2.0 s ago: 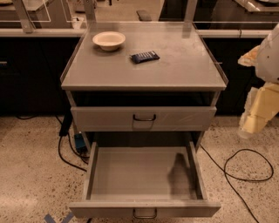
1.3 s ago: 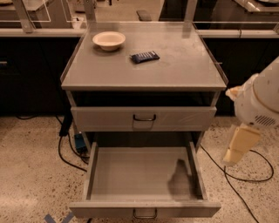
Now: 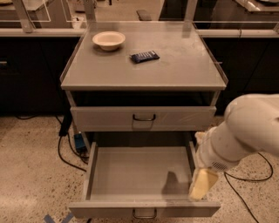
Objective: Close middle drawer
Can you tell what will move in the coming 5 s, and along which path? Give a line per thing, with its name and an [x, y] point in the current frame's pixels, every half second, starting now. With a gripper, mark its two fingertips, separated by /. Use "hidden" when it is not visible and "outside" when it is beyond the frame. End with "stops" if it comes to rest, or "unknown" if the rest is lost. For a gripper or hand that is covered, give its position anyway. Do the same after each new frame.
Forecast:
robot gripper: [194, 199]/[197, 135] [184, 213]/[189, 151] [180, 220]/[185, 165] [179, 221]/[185, 174] [177, 221]/[183, 177] [175, 221]/[181, 180] [175, 221]/[181, 180] [176, 221]/[183, 181] [173, 221]/[178, 182] [169, 221]/[172, 184] [167, 221]/[169, 186]

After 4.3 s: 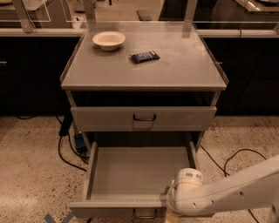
gray drawer with dark handle: [144, 179] [144, 179] [144, 179] [144, 179] [144, 179] [144, 178] [144, 178] [144, 178] [144, 176] [144, 174] [144, 172]
robot gripper: [170, 221]/[174, 182] [168, 221]/[169, 186] [167, 221]/[169, 185] [162, 221]/[163, 185] [161, 221]/[164, 183] [163, 221]/[168, 180] [165, 221]/[170, 177] [164, 221]/[168, 175] [161, 221]/[166, 173] [160, 217]/[164, 171] [160, 213]/[163, 166]

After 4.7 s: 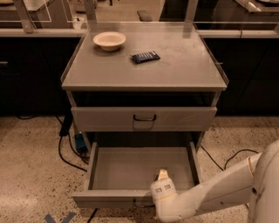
gray drawer with dark handle: [144, 173] [144, 171] [144, 170] [143, 167] [143, 163] [143, 161] stops
robot gripper: [160, 216]/[163, 170] [160, 211]/[164, 164] [161, 207]/[164, 158] [160, 202]/[163, 153] [159, 198]/[161, 151] [160, 194]/[161, 148] [167, 192]/[170, 144] [174, 189]/[172, 142] [179, 188]/[175, 144] [183, 196]/[176, 152] [187, 212]/[178, 162]

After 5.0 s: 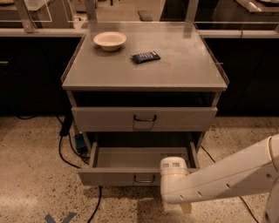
robot gripper: [187, 212]/[178, 162] [186, 217]/[178, 166] [185, 217]/[178, 167] [184, 216]/[178, 167] [183, 214]/[178, 167] [185, 218]/[180, 171] [188, 221]/[181, 176] [184, 216]/[179, 167] [182, 212]/[176, 165] stops

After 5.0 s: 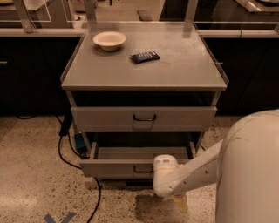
gray drawer with dark handle: [143, 155] [143, 155] [143, 155] [143, 155] [143, 154] [143, 151] [143, 149] [143, 148] stops
robot gripper: [182, 211]/[177, 165] [185, 215]/[178, 167] [187, 219]/[180, 170] [189, 219]/[181, 168] [187, 209]/[181, 161] [184, 201]/[179, 155] [180, 193]/[177, 151] [181, 192]/[178, 151] [179, 189]/[176, 150] [178, 186]/[174, 149] [179, 189]/[176, 150]

